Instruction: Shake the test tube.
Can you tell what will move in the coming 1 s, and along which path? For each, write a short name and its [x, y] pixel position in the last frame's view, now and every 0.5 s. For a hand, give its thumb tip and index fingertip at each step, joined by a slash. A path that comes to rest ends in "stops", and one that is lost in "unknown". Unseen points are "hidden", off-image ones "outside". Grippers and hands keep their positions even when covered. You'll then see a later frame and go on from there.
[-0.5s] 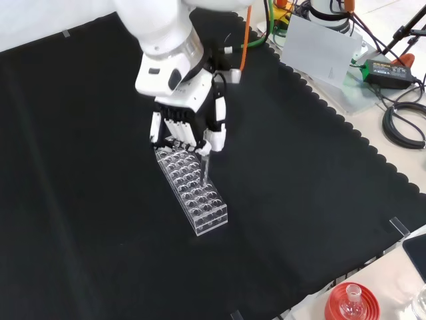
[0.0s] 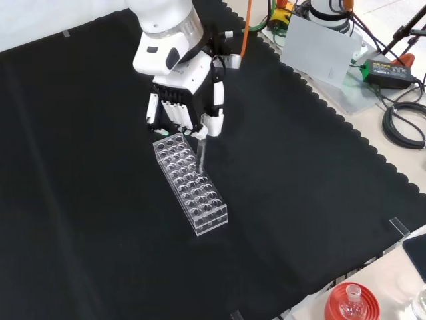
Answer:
clear test tube: [202, 145] [210, 160] [213, 166]
white five-fingered robot hand: [204, 127]/[200, 135] [212, 139]/[210, 149] [216, 145]/[212, 155]

